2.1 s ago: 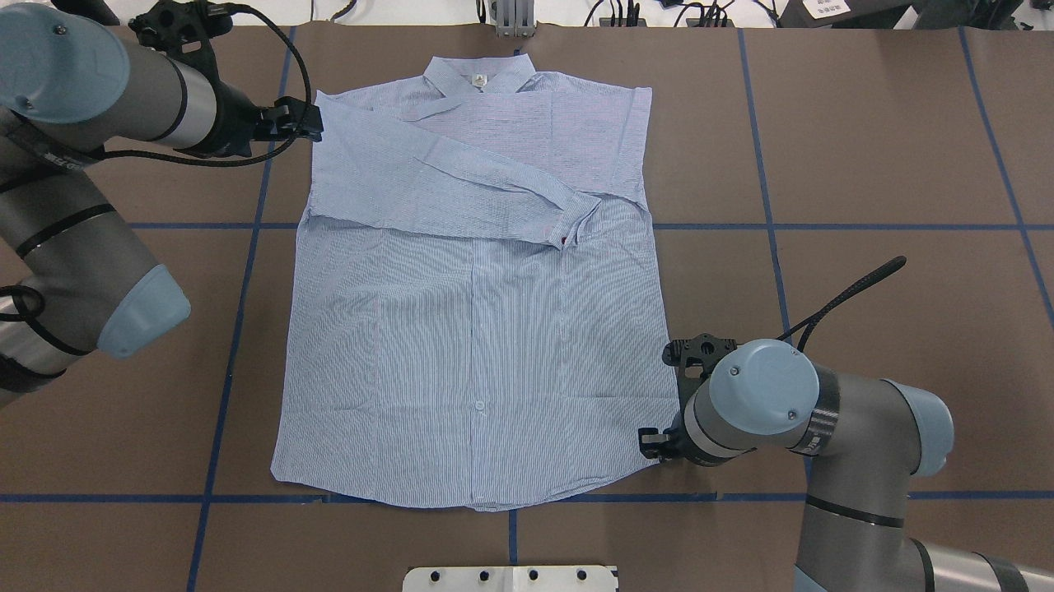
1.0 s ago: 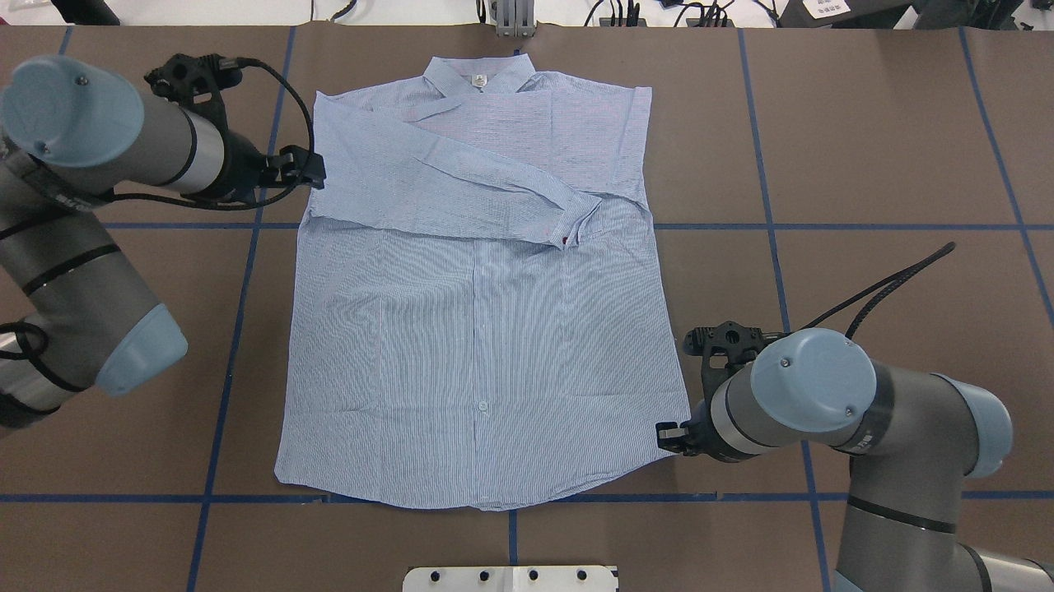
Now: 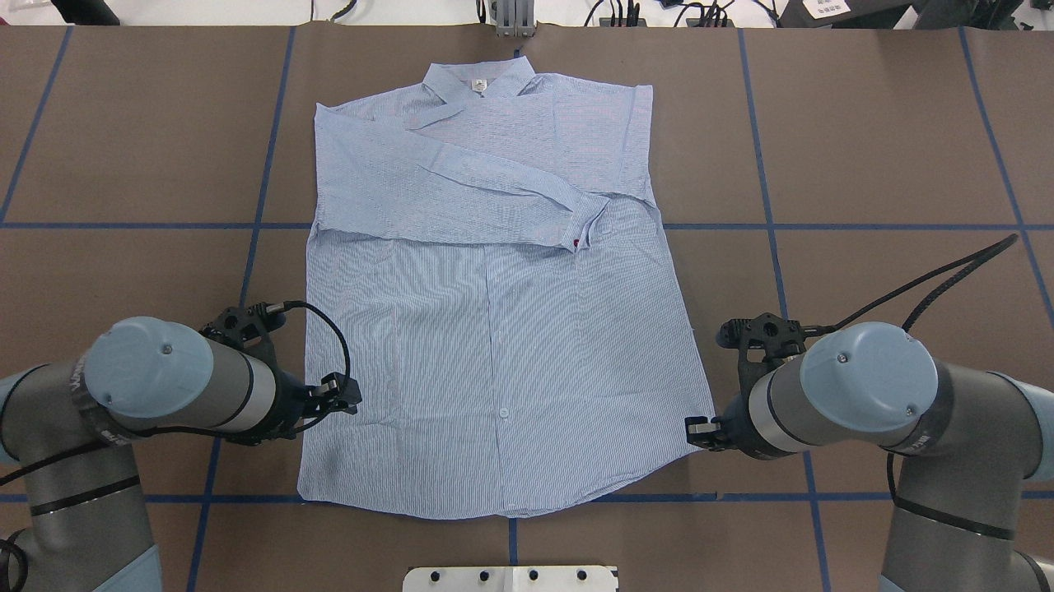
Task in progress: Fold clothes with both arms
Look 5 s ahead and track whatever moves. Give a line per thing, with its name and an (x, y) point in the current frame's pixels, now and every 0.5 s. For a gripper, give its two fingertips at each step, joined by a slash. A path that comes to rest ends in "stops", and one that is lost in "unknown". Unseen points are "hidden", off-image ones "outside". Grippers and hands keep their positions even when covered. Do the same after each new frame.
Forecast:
light blue striped shirt: (496, 296) (496, 296) (496, 296) (496, 296) (496, 296) (496, 296) (501, 306) (512, 325) (534, 380) (547, 409) (544, 390)
robot's left gripper: (295, 428)/(353, 406) (294, 471)/(347, 448) (291, 480)/(336, 461) (295, 483)/(330, 468) (303, 493)/(321, 485) (310, 493)/(311, 492) (311, 493)/(312, 492) (311, 509)/(312, 509) (312, 579)/(312, 578) outside (320, 569)/(321, 569)
robot's right gripper: (713, 443)/(714, 443) (708, 442)/(709, 442) (707, 439)/(709, 439) (709, 436)/(710, 436) (712, 436)/(713, 436) (713, 436)/(714, 436) (717, 434)/(718, 434) (744, 464)/(745, 464) (785, 538)/(786, 538) outside (769, 516)/(770, 516)

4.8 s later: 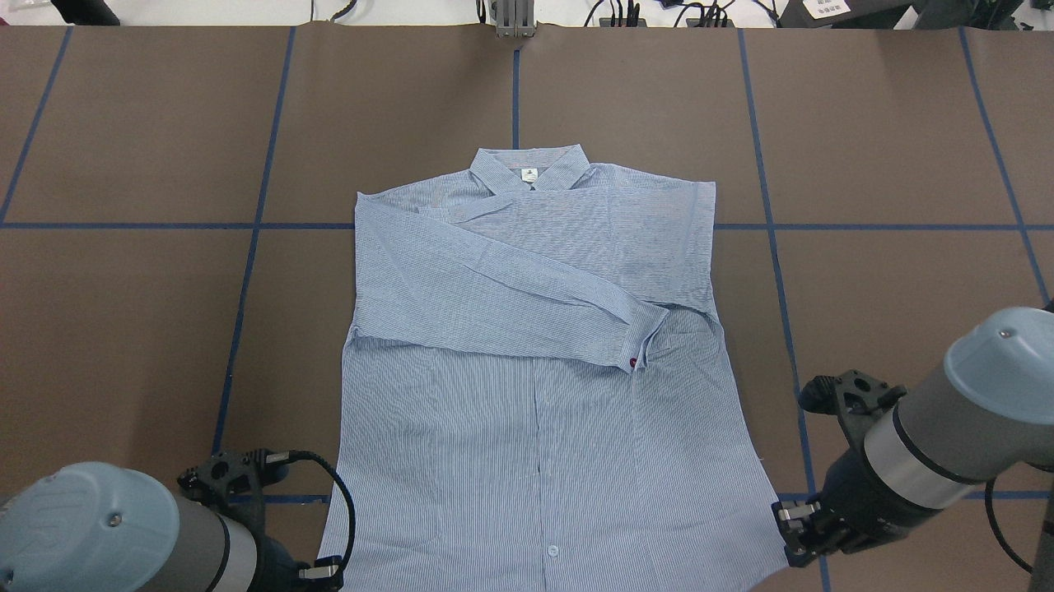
light blue striped shirt: (547, 408) (541, 362) (535, 317) (529, 287) (527, 276) (529, 263) stops
robot's left gripper: outside (343, 488)/(344, 488) (342, 364)/(343, 364) (320, 263)/(321, 262) (325, 207)/(325, 207) (336, 172)/(337, 171) (343, 166)/(344, 166) (341, 168)/(341, 168) (341, 168)/(342, 168) (336, 168)/(352, 163) (313, 167)/(366, 153)
robot's right gripper: (795, 566)/(796, 566) (728, 436)/(729, 436) (698, 312)/(699, 313) (702, 205)/(703, 205) (693, 168)/(694, 168) (686, 144)/(687, 144) (694, 141)/(695, 141) (710, 147)/(711, 148) (712, 151)/(713, 151) (705, 151)/(716, 154) (701, 145)/(754, 157)

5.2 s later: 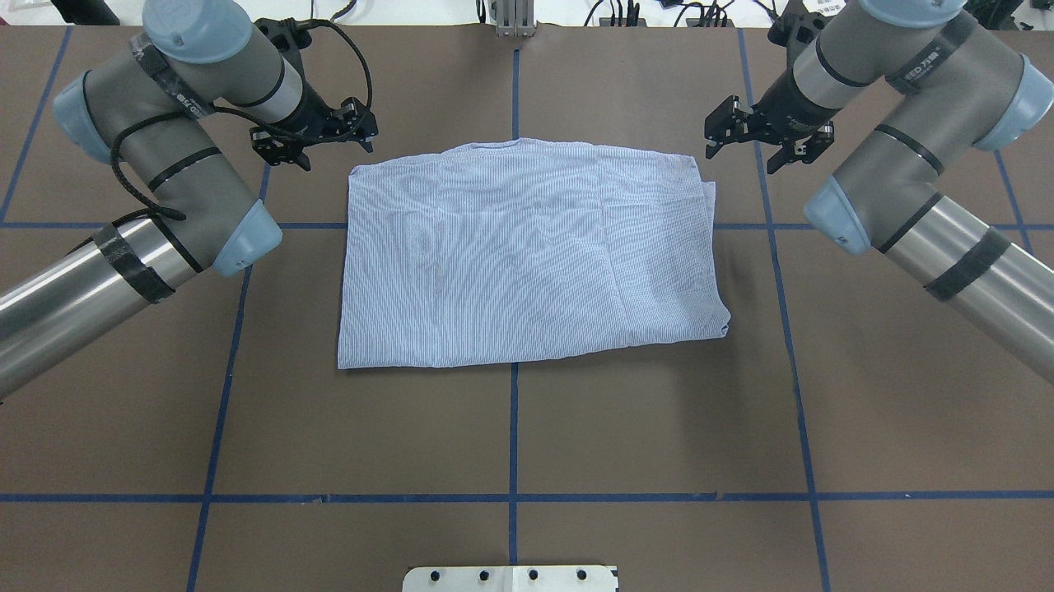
light blue striped shirt: (530, 255) (530, 255) (530, 255) (530, 255) (530, 255) (534, 259) (587, 305) (641, 382) (672, 451) stops
robot's left gripper: (312, 164)/(368, 148) (316, 157)/(374, 139) (318, 155)/(377, 137) (318, 155)/(377, 136) (317, 153)/(376, 134) (312, 153)/(372, 134) (310, 152)/(371, 131) (303, 152)/(364, 130) (306, 161)/(367, 138) (312, 168)/(373, 144) (345, 232)/(407, 211)
robot's right gripper: (710, 155)/(767, 169) (729, 233)/(786, 246) (707, 303)/(765, 310) (693, 324)/(746, 328) (704, 327)/(719, 328) (712, 327)/(713, 327) (775, 400)/(776, 400) (819, 539)/(820, 539) outside outside (724, 504)/(794, 523)

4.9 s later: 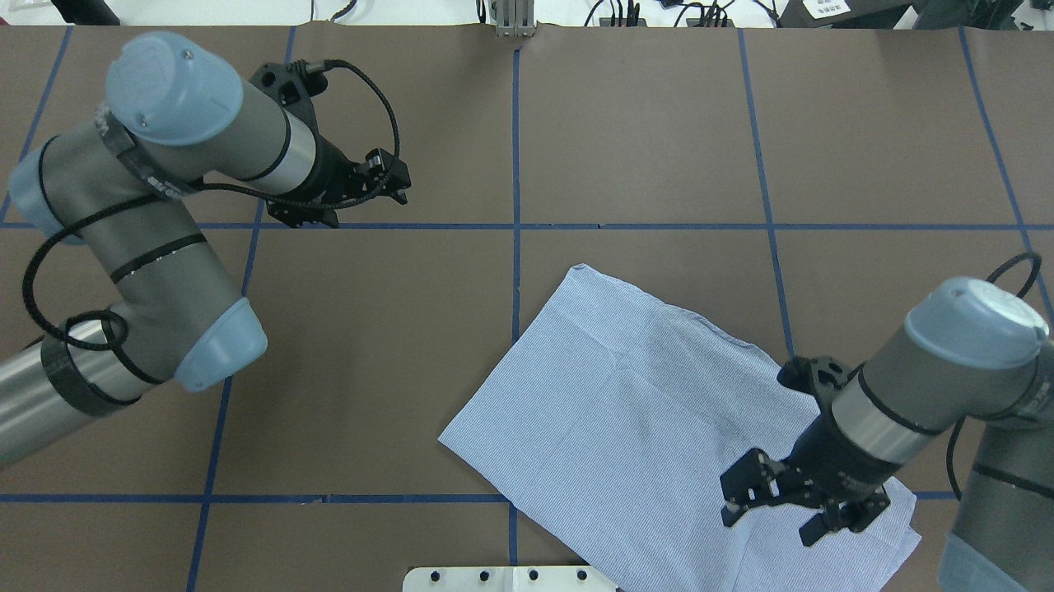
light blue striped shirt: (675, 457) (675, 457) (675, 457) (675, 457) (675, 457) (675, 457) (675, 457) (675, 457) (675, 457) (675, 457) (657, 435)
robot's left gripper: (339, 217)/(401, 196) (400, 357)/(462, 333) (430, 440)/(490, 416) (433, 447)/(486, 426) (440, 445)/(483, 429) (444, 444)/(480, 430) (443, 444)/(480, 430) (434, 446)/(483, 427) (438, 445)/(482, 428) (457, 440)/(467, 435) (461, 422)/(462, 421)
robot's right gripper: (730, 531)/(800, 548) (713, 321)/(777, 352) (724, 242)/(786, 279) (720, 232)/(782, 269) (721, 230)/(783, 268) stops

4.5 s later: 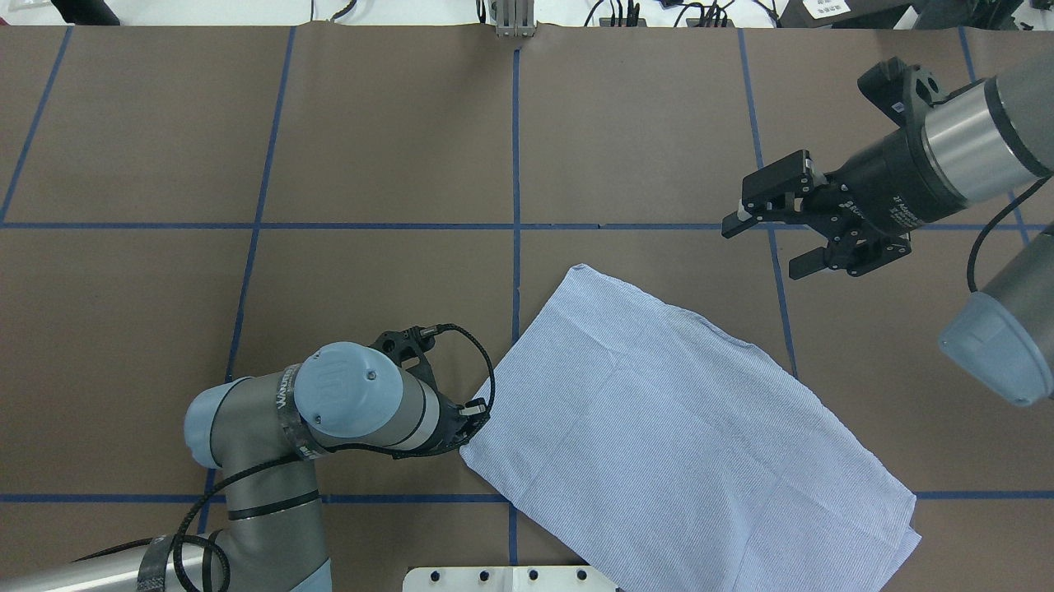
light blue striped shirt: (675, 457) (656, 433) (637, 407) (612, 361) (587, 315) (569, 283) (565, 277) stops
robot's left gripper: (458, 439)/(467, 436) (460, 419)/(461, 418) (437, 313)/(438, 312) (443, 203)/(444, 203) (470, 135)/(471, 135) (465, 104)/(466, 103) (474, 84)/(475, 83) (450, 86)/(485, 67) (409, 142)/(460, 117) (397, 248)/(448, 218) (436, 368)/(487, 335)
robot's right gripper: (725, 232)/(786, 270) (729, 227)/(791, 266) (734, 220)/(795, 259) (740, 209)/(801, 250) (747, 199)/(807, 240) (753, 192)/(813, 234) (756, 188)/(815, 231) (755, 188)/(815, 230) (754, 190)/(813, 232) (744, 203)/(804, 242) (740, 208)/(800, 244)

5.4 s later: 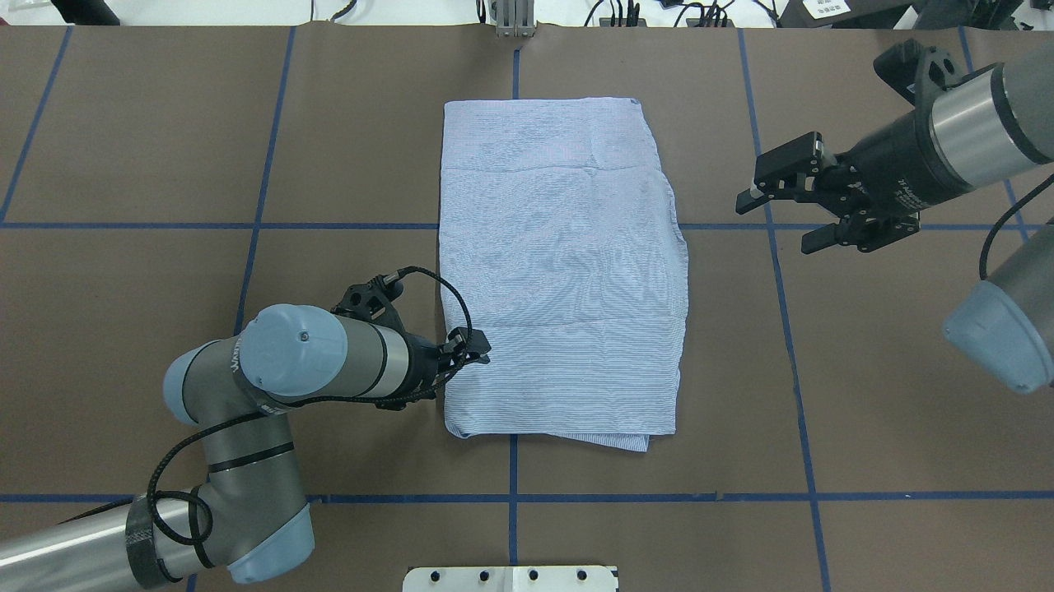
robot's left gripper: (436, 388)/(485, 357) (439, 404)/(487, 375) (446, 412)/(486, 389) (451, 428)/(484, 409) (450, 435)/(481, 418) (467, 425)/(468, 424) stops
robot's right gripper: (739, 208)/(799, 244) (739, 208)/(799, 244) (739, 207)/(799, 244) (740, 208)/(800, 244) (740, 208)/(801, 244) (726, 223)/(787, 257) (666, 293)/(727, 325) (615, 362)/(670, 399) (593, 386)/(646, 424) (595, 392)/(648, 430) (598, 400)/(650, 438)

